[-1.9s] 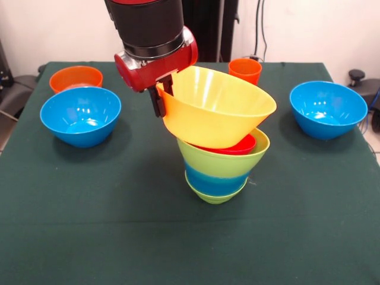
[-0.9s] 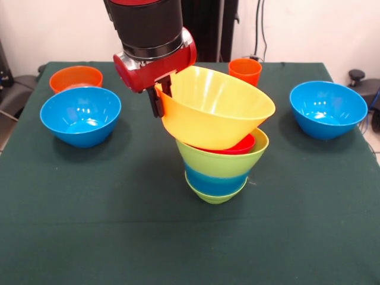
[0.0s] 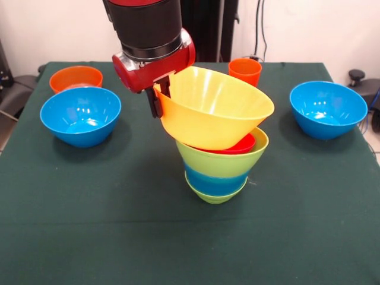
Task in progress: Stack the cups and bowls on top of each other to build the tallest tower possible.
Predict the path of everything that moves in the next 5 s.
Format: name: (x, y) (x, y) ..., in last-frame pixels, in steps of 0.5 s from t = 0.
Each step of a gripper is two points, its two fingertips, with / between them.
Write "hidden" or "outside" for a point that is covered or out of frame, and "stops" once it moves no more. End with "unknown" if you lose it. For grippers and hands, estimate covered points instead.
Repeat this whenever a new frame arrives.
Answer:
large yellow bowl: (214, 107) (212, 108) (213, 108) (218, 109) (226, 109) (229, 108) (232, 108) (233, 109) (233, 109) (231, 110) (228, 111)
gripper: (166, 113)/(166, 113) (164, 115)/(164, 115) (164, 115)/(164, 115) (174, 114)/(174, 114) (184, 114)/(184, 114) (185, 114)/(185, 114) (189, 114)/(189, 114) (189, 114)/(189, 114) (189, 114)/(189, 114) (187, 117)/(187, 117) (183, 119)/(183, 119)

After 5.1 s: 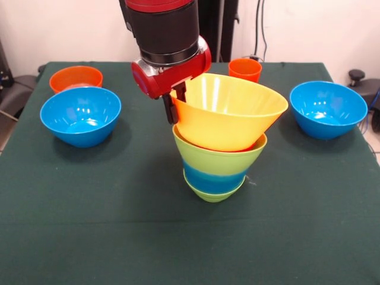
gripper: (182, 119)/(182, 119) (182, 118)/(182, 118) (182, 119)/(182, 119) (183, 120)/(183, 120) (183, 120)/(183, 120) (194, 114)/(173, 126) (196, 114)/(175, 126) (197, 114)/(176, 126) (199, 110)/(179, 122) (202, 101)/(183, 113) (201, 92)/(181, 103)

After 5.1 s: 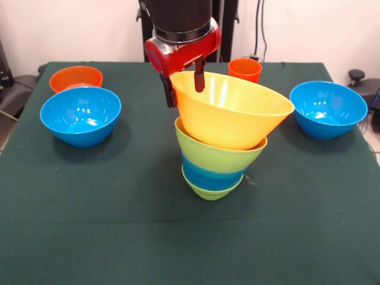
gripper: (200, 92)/(180, 103) (197, 89)/(177, 101) (187, 77)/(164, 87) (169, 40)/(142, 48) (154, 25)/(125, 31) (119, 23)/(86, 29) (76, 22)/(42, 27) (82, 36)/(48, 42) (97, 59)/(64, 66) (103, 67)/(72, 75) (91, 68)/(60, 76)

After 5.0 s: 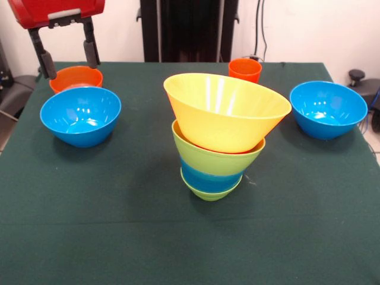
gripper: (93, 67)/(61, 76) (87, 70)/(56, 79) (98, 87)/(70, 97) (103, 97)/(76, 107) (102, 100)/(76, 111) (98, 105)/(72, 115) (86, 103)/(60, 114) (68, 101)/(43, 113) (70, 104)/(46, 116) (75, 108)/(52, 121) (79, 111)/(57, 124)

